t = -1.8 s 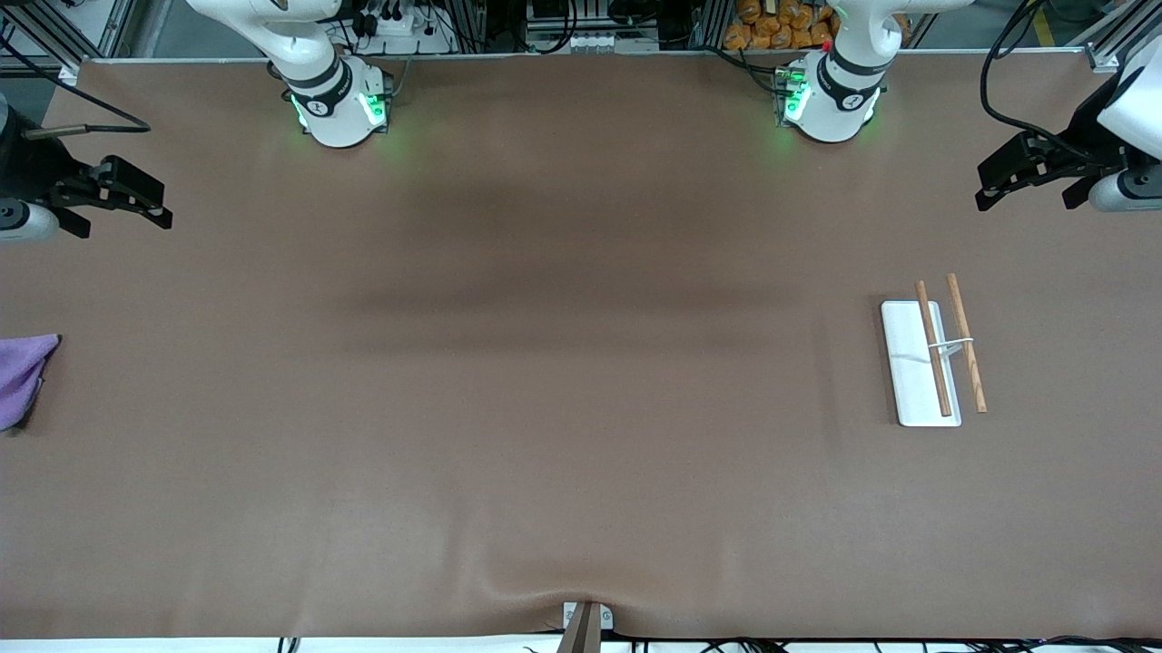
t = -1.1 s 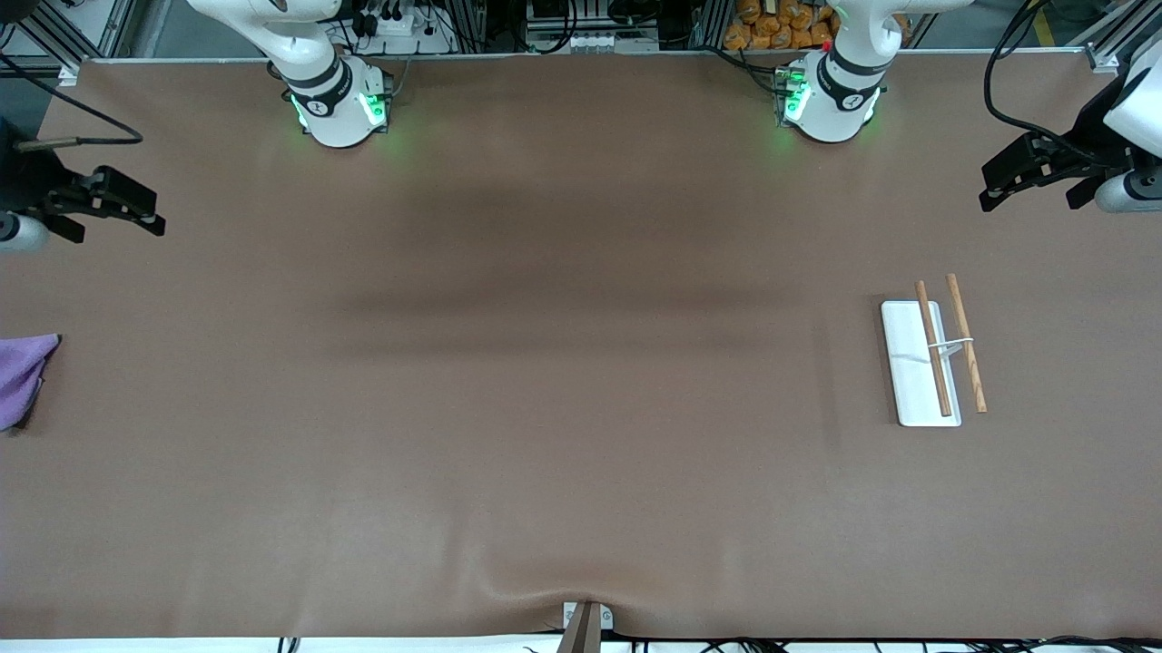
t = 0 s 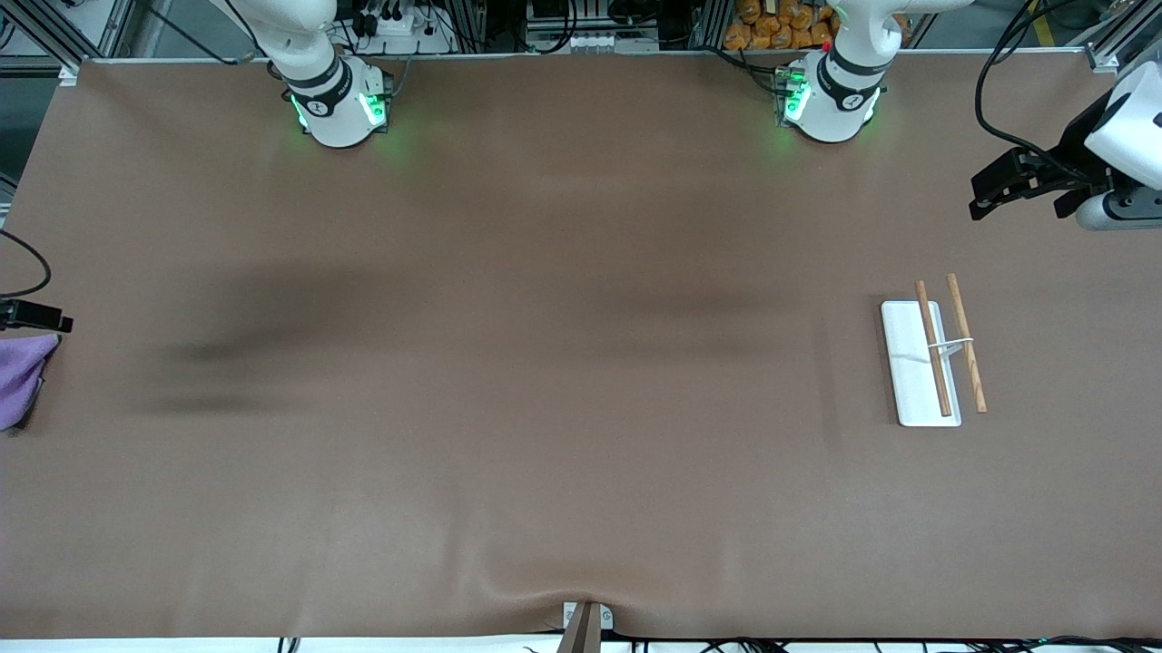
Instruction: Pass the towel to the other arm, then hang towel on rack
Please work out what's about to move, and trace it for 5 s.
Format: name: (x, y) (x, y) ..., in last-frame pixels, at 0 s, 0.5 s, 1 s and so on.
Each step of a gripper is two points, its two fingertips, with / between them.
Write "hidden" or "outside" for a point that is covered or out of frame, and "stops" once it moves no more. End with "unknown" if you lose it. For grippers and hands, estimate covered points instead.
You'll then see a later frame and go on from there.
purple towel: (18, 377) (18, 377) (18, 377) (18, 377) (18, 377) (17, 378) (17, 379) (19, 371) (24, 358) (29, 332) (66, 322)
robot's right gripper: (5, 322)/(67, 324) outside/(25, 328) outside/(19, 336) outside outside/(0, 377) outside outside outside outside outside (16, 309)/(17, 309)

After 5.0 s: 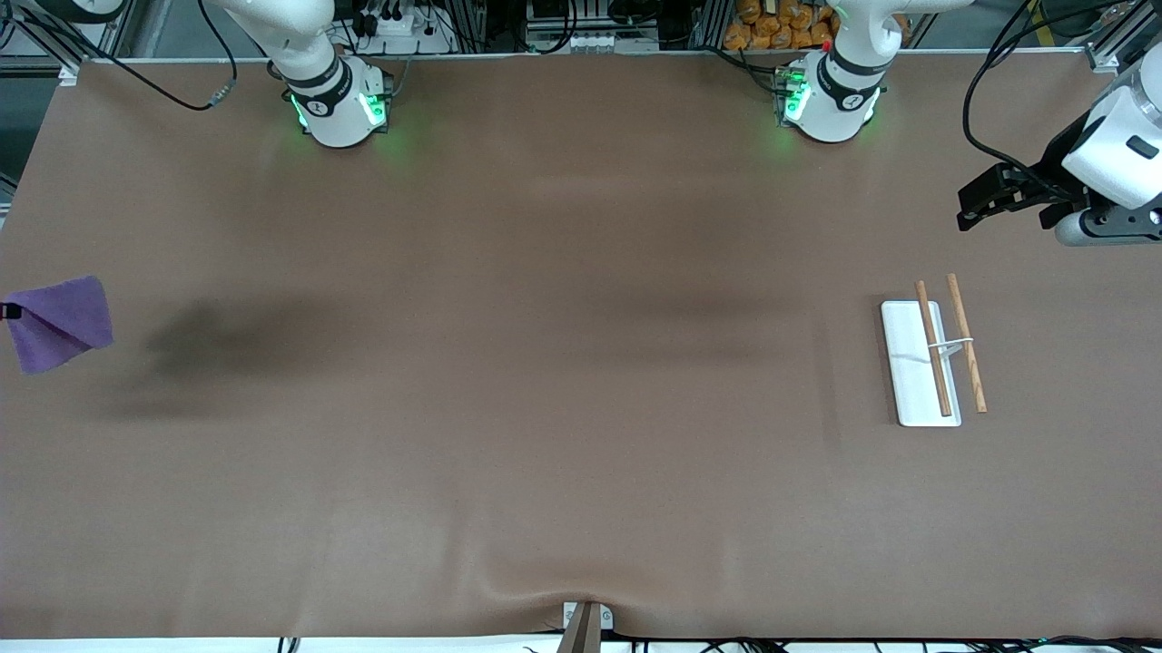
purple towel: (62, 323) (128, 311) (214, 306) (301, 301) (388, 296) (485, 314) (574, 340) (633, 369) (662, 384) stops
robot's left gripper: (963, 225)/(1038, 223) (971, 226)/(1046, 224) (958, 232)/(1032, 231) (900, 266)/(963, 267) (835, 283)/(890, 270) (779, 293)/(828, 271) (741, 321)/(778, 286) (722, 363)/(748, 320) (722, 420)/(737, 377) (704, 443)/(716, 402) (698, 437)/(707, 411)
robot's right gripper: (14, 309)/(15, 309) (80, 298)/(81, 299) (165, 289)/(166, 290) (269, 272)/(270, 273) (359, 267)/(360, 269) (456, 279)/(456, 281) (556, 310)/(556, 311) (614, 339)/(614, 341) (654, 352)/(653, 354) stops

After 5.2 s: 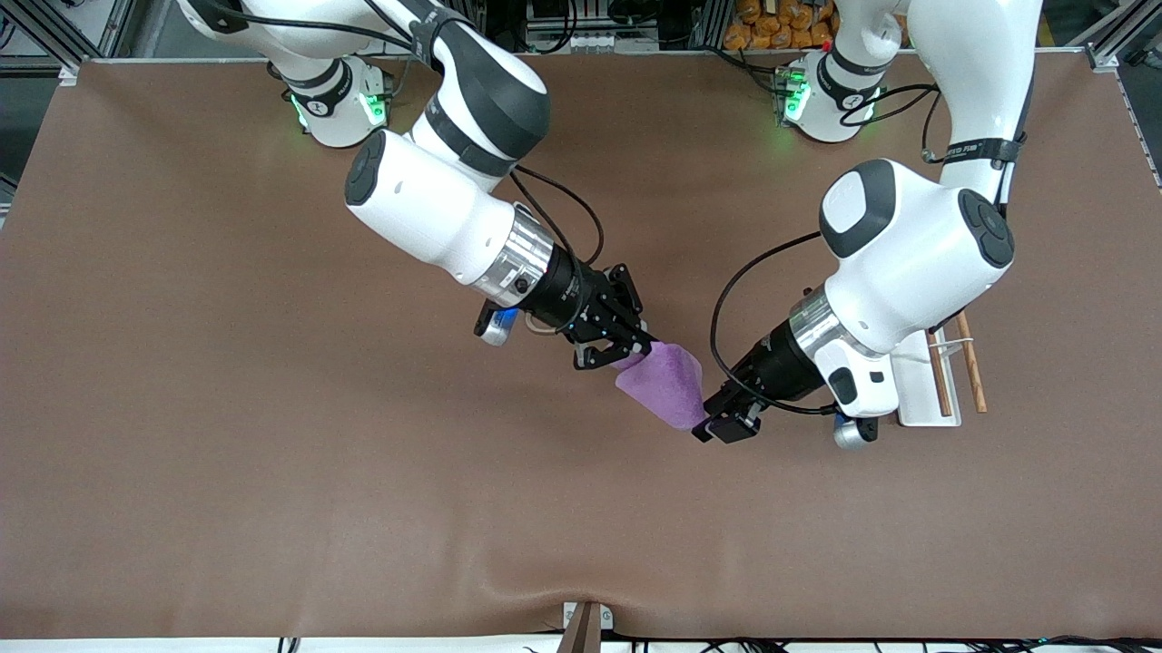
purple towel: (663, 383) (661, 383) (659, 381) (669, 381) (754, 385) (843, 389) (869, 372) (897, 355) (901, 361) (904, 357) (916, 352)
robot's left gripper: (698, 435)/(706, 411) (692, 426)/(701, 402) (691, 414)/(695, 405) (710, 409)/(710, 408) (778, 394)/(779, 392) (869, 375)/(870, 374) (919, 356)/(921, 356) (944, 337)/(946, 336) (951, 343)/(952, 343) (956, 343)/(958, 343) (979, 343)/(981, 343)
robot's right gripper: (657, 350)/(657, 352) (657, 350)/(657, 352) (657, 350)/(657, 352) (655, 352)/(655, 353) (643, 327)/(631, 373) (588, 298)/(584, 367) (479, 256)/(503, 317) (319, 239)/(356, 289) (214, 250)/(271, 274) (123, 273)/(192, 284) (95, 270)/(163, 274)

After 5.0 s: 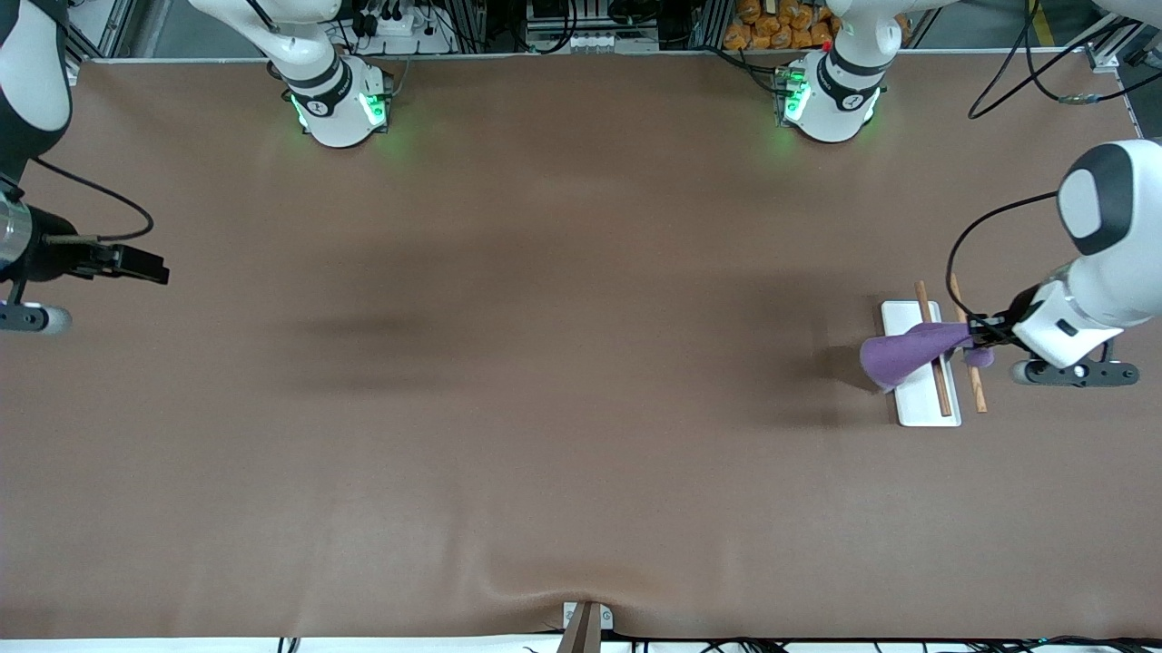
purple towel: (915, 352) (931, 351) (944, 351) (949, 352) (953, 350) (953, 352) (947, 354) stops
robot's left gripper: (977, 343)/(978, 343) (1006, 343)/(1007, 344) (1021, 345)/(1022, 345) (1029, 345)/(1031, 346) (1033, 351)/(1035, 351) (1029, 355)/(1031, 355) (1019, 353)/(1047, 359) (1029, 358)/(1077, 373) (1052, 373)/(1104, 392) (1064, 375)/(1120, 394) (1052, 354)/(1110, 367)
robot's right gripper: (96, 272)/(164, 276) (93, 244)/(163, 247) (110, 250)/(184, 248) (75, 253)/(154, 252) (65, 249)/(146, 247) stops

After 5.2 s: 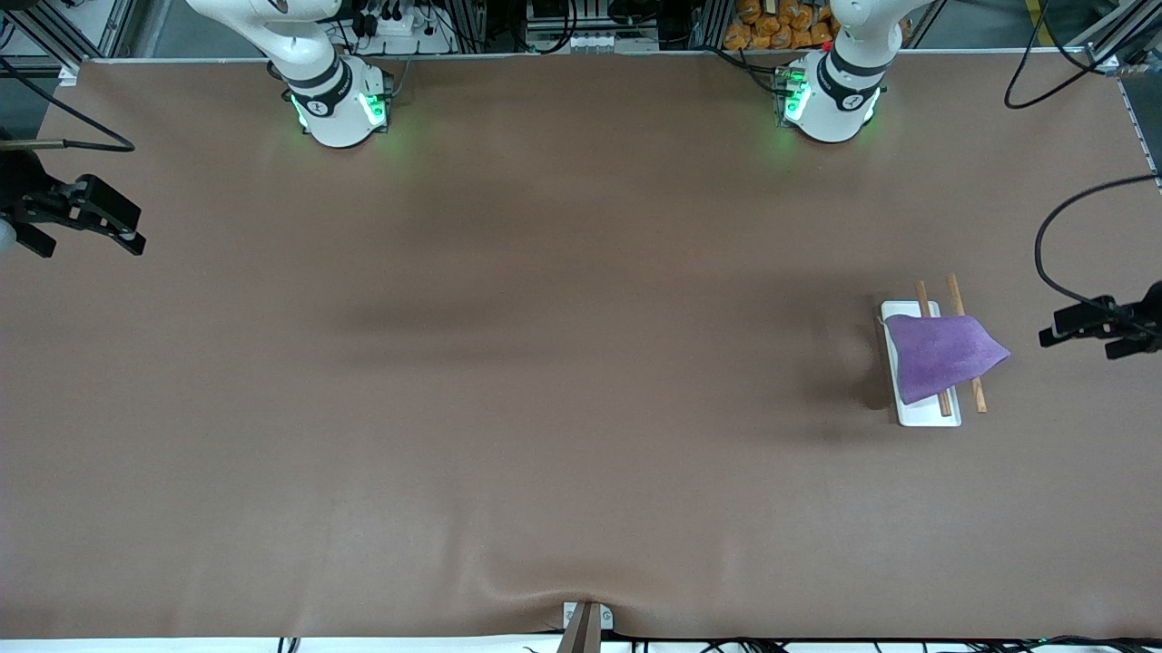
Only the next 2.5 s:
robot's left gripper: (1044, 341)/(1106, 351) (1029, 293)/(1099, 294) (1005, 274)/(1079, 277) (998, 263)/(1077, 267) (1011, 247)/(1091, 248) (1005, 213)/(1085, 214)

